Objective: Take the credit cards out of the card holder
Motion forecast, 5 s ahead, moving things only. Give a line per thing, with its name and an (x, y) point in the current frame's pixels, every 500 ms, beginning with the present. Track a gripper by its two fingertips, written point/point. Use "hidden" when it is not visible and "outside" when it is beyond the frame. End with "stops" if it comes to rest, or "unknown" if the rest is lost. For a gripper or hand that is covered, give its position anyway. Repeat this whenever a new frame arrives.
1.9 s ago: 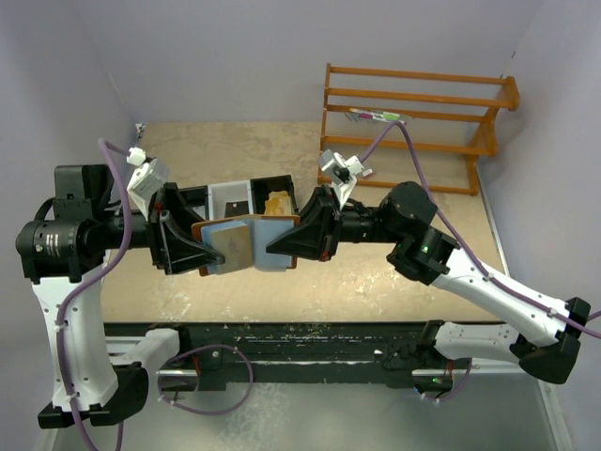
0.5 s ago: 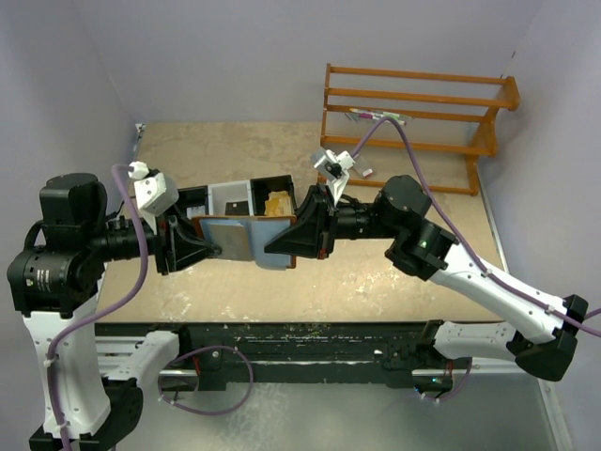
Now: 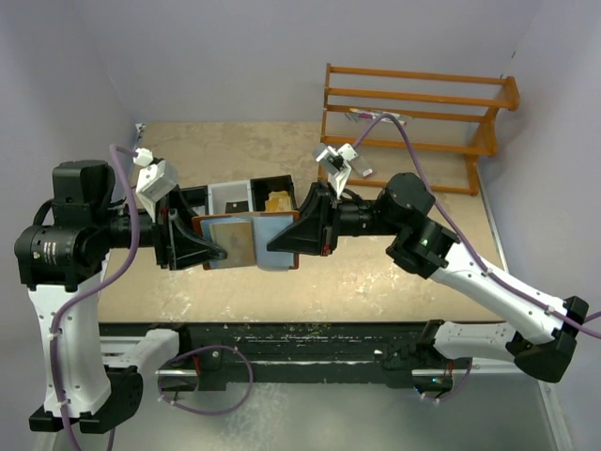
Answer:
black credit card: hidden hidden hidden hidden hidden hidden hidden hidden (236, 251) (229, 240) (229, 240)
robot's left gripper: (226, 236)/(227, 250) (231, 238)/(230, 246) (230, 240)/(226, 256) (229, 245)/(227, 261) (229, 253)/(228, 261) (229, 255)/(227, 264) (229, 259)/(227, 268) (228, 260)/(227, 269) (228, 256)/(227, 265) (221, 238)/(226, 259) (228, 240)/(230, 256)
robot's right gripper: (267, 244)/(267, 243) (270, 247)/(270, 246) (268, 240)/(268, 240) (272, 239)/(272, 238) (275, 243)/(274, 242) (274, 244)/(274, 243) (271, 243)/(270, 243) (270, 243)/(269, 242) (262, 242)/(262, 241) (261, 236)/(261, 235) (259, 232)/(259, 231)

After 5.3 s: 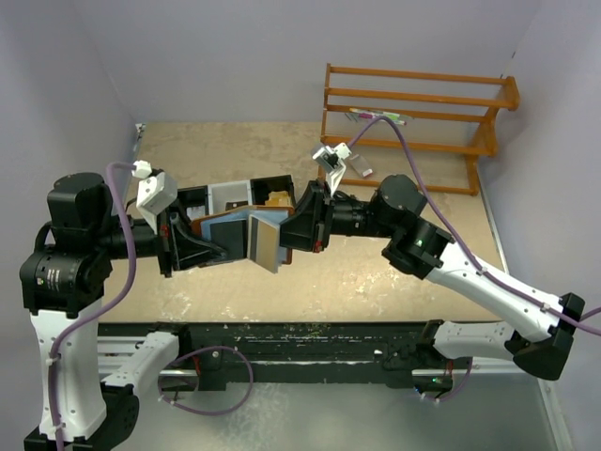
brown card holder with blue sleeves: (243, 236) (239, 224) (240, 224) (241, 224) (242, 225) (243, 230) (243, 237) (234, 233) (222, 224) (210, 216) (213, 219)
black credit card: (228, 241) (225, 225) (228, 226) (230, 227) (232, 228) (233, 234) (236, 241) (240, 233) (246, 219) (251, 205) hidden
robot's left gripper: (229, 247)/(229, 248) (224, 235)/(224, 236) (214, 234)/(215, 235) (225, 236)/(226, 236) (230, 239)/(231, 240) (231, 244)/(231, 245) (232, 251)/(231, 255) (231, 253)/(231, 255) (209, 230)/(211, 232) (192, 223)/(194, 225) (197, 228)/(199, 230)
robot's right gripper: (261, 237)/(261, 236) (277, 219)/(282, 207) (289, 202)/(304, 187) (253, 227)/(255, 211) (247, 231)/(247, 222) (244, 230)/(244, 230) (250, 240)/(250, 240) (268, 240)/(268, 239) (291, 221)/(291, 221) (263, 206)/(263, 206) (238, 208)/(238, 208)

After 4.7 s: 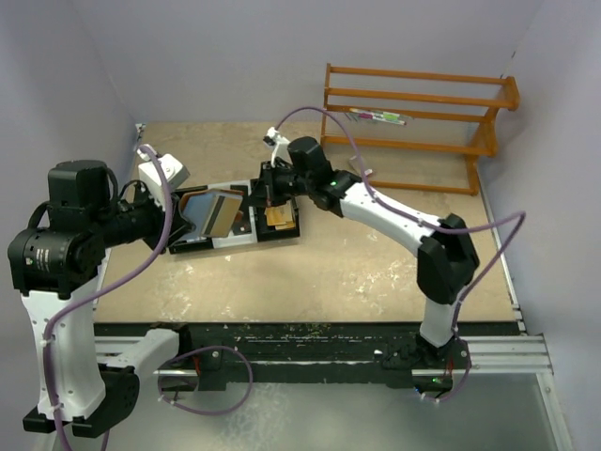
brown card holder with blue sleeves: (209, 214) (215, 222) (220, 227) (222, 226) (233, 221) (242, 219) (245, 221) (237, 233) (222, 253) (206, 268) (210, 266)
black credit card: (257, 194) hidden hidden hidden hidden hidden hidden hidden (238, 216) stops
robot's left gripper: (193, 223)/(195, 225) (200, 231)/(202, 234) (202, 234)/(204, 237) (203, 232)/(204, 235) (215, 226)/(217, 228) (225, 221)/(226, 223) (229, 229)/(229, 231) (207, 210)/(221, 229) (195, 205)/(213, 241) (221, 226)/(226, 244) (230, 242)/(231, 242)
robot's right gripper: (246, 203)/(247, 203) (237, 212)/(237, 212) (236, 210)/(238, 210) (235, 202)/(252, 199) (277, 232)/(285, 215) (287, 246)/(280, 218) (275, 230)/(274, 224) (273, 228)/(272, 227) (246, 239)/(247, 238) (232, 255)/(232, 254) (232, 253)/(232, 243)

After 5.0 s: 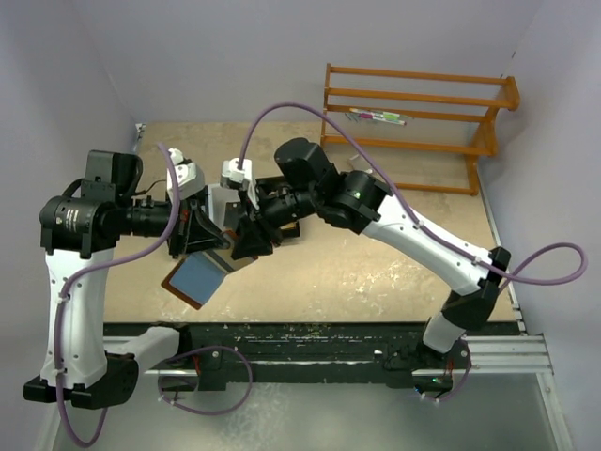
brown card holder with blue sleeves: (210, 266) (216, 239) (216, 235) (216, 237) (232, 258) (239, 268) (247, 252) (252, 237) (256, 234) (266, 233) (266, 237)
robot's left gripper: (231, 242)/(231, 242) (228, 202)/(228, 203) (228, 196)/(228, 197) (224, 207)/(228, 229) (229, 235)/(230, 241) (232, 243)/(233, 251) (236, 227)/(236, 228) (234, 212)/(234, 213) (232, 212)/(237, 232) (235, 228)/(238, 242) (237, 236)/(237, 243)
robot's right gripper: (232, 253)/(233, 241) (258, 234)/(261, 211) (239, 223)/(236, 215) (229, 219)/(229, 218) (239, 246)/(239, 245) (240, 250)/(240, 250) (259, 237)/(265, 216) (258, 223)/(256, 210) (254, 220)/(254, 220) (261, 216)/(261, 216) (262, 222)/(262, 222)

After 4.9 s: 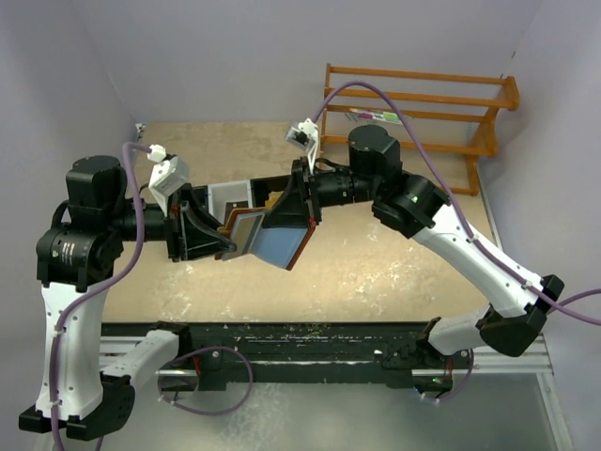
brown card holder with blue sleeves: (267, 237) (264, 238) (265, 238) (263, 238) (252, 225) (238, 208) (247, 199) (255, 196) (258, 198) (259, 201) (253, 204)
robot's left gripper: (237, 235)/(237, 243) (234, 236)/(235, 239) (238, 247)/(238, 250) (236, 256)/(236, 257) (225, 216)/(226, 216) (209, 217)/(210, 217) (235, 213)/(236, 213) (241, 210)/(241, 210) (243, 212)/(243, 212) (242, 215)/(242, 216) (241, 219)/(242, 221)
robot's right gripper: (262, 221)/(262, 220) (262, 225)/(262, 225) (262, 228)/(262, 227) (266, 233)/(262, 214) (299, 194)/(302, 170) (245, 225)/(251, 213) (259, 221)/(262, 212) (264, 209)/(266, 204) (263, 205)/(262, 202) (259, 204)/(258, 203) (255, 205)/(254, 205)

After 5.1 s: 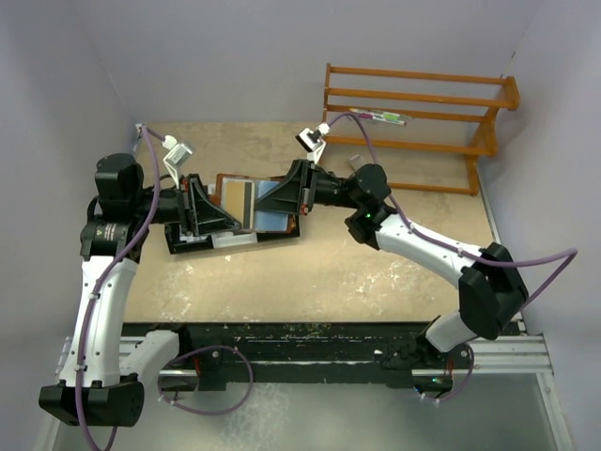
brown card holder with blue sleeves: (253, 204) (247, 206) (241, 208) (239, 209) (237, 210) (235, 210) (235, 210) (237, 213) stops
robot's left gripper: (241, 220)/(242, 223) (241, 228)/(241, 230) (240, 231)/(240, 234) (240, 233)/(239, 237) (239, 232)/(239, 235) (239, 231)/(239, 234) (239, 231)/(239, 234) (239, 234)/(239, 237) stops
robot's right gripper: (254, 206)/(253, 205) (249, 210)/(248, 209) (244, 211)/(244, 211) (240, 219)/(240, 218) (247, 216)/(247, 216) (256, 214)/(256, 214) (257, 214)/(256, 213) (248, 202)/(248, 201) (237, 214)/(236, 211) (234, 217)/(234, 214) (230, 217)/(231, 214)

